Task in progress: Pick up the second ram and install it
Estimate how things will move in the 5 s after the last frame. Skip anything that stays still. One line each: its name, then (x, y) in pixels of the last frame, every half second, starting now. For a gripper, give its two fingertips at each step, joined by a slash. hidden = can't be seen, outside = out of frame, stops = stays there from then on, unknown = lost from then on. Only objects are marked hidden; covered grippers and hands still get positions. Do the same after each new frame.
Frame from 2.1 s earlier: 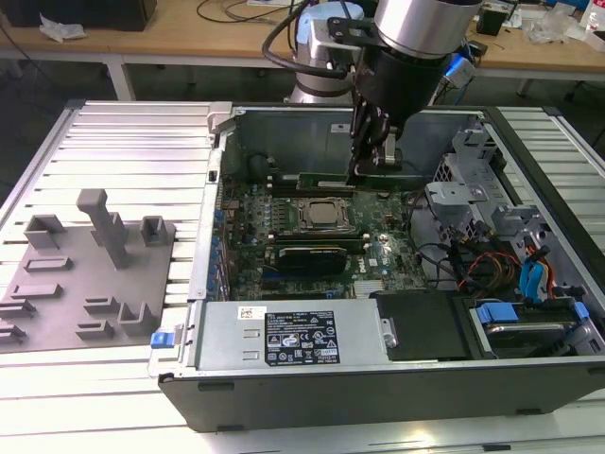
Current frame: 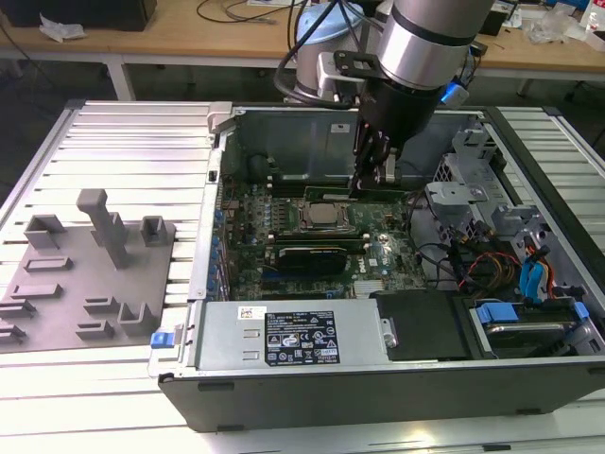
green RAM stick: (356, 195) (354, 200) (352, 204) (350, 209) (348, 214) (343, 218) (336, 223) (329, 227) (324, 229) stops
gripper: (347, 197)/(347, 199) (346, 198)/(346, 200) (344, 207)/(344, 209) (343, 213)/(343, 215) (342, 216)/(342, 218) (341, 220)/(341, 222) (338, 223)/(338, 225) (323, 228)/(323, 230) (318, 230)/(318, 231) stops

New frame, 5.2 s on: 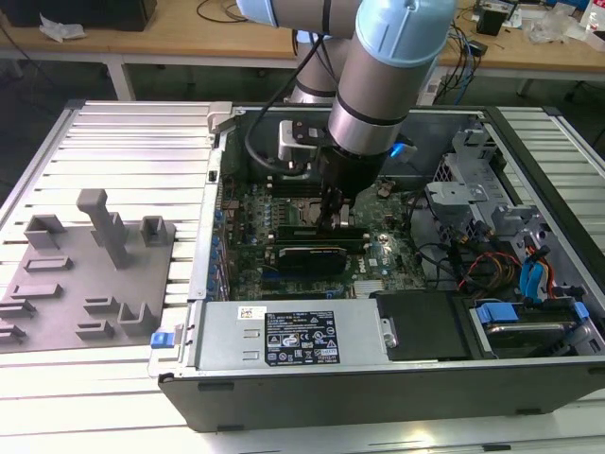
gripper: (316, 233)/(316, 235) (315, 233)/(315, 235) (315, 233)/(315, 235) (315, 232)/(315, 234) (315, 233)/(315, 235) (315, 234)/(315, 235) (315, 233)/(315, 236) (316, 221)/(317, 225) (318, 214)/(318, 214) stops

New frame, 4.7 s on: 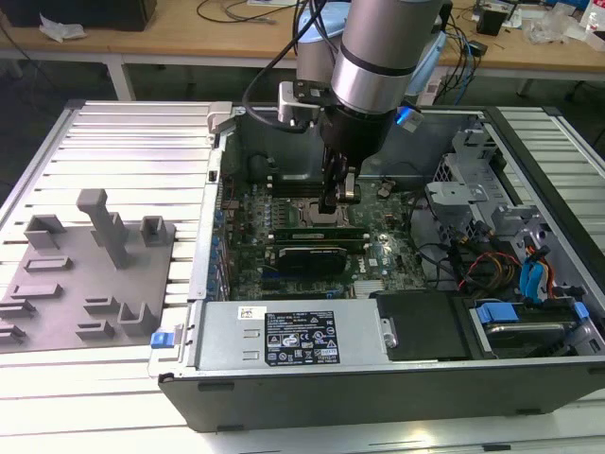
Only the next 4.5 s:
gripper: (318, 214)/(318, 214) (328, 217)/(328, 217) (344, 223)/(344, 224) (346, 229)/(346, 229) (345, 234)/(345, 234) (340, 231)/(340, 232) (316, 232)/(316, 232) (290, 232)/(290, 232) (283, 234)/(283, 235) (289, 233)/(289, 233)

